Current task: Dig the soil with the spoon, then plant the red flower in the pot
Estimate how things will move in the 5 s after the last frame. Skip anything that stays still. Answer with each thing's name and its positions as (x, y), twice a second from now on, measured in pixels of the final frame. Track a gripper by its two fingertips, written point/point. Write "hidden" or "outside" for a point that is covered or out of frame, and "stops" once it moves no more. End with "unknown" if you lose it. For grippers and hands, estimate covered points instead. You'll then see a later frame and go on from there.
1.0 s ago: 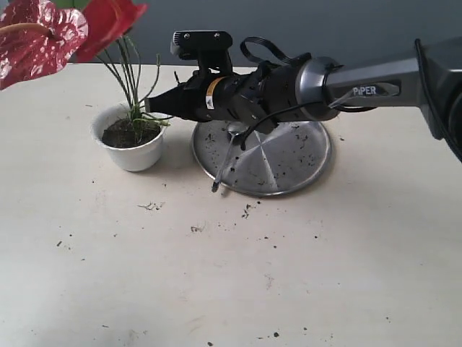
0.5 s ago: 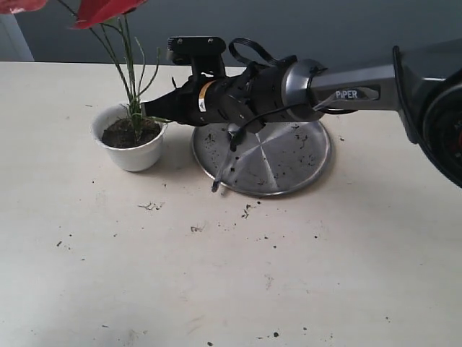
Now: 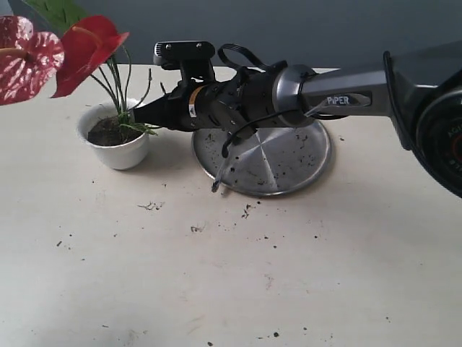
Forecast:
red artificial flower with green leaf and stems: (69, 65) (67, 93) (65, 121) (62, 146) stops
robot's right gripper: (166, 117)/(169, 117) (160, 117)/(176, 114) (150, 100)/(175, 96) (147, 63)/(170, 60) (222, 5)/(223, 5) (277, 118)/(278, 117) (268, 107)/(269, 107) outside (458, 109)/(459, 109) outside outside

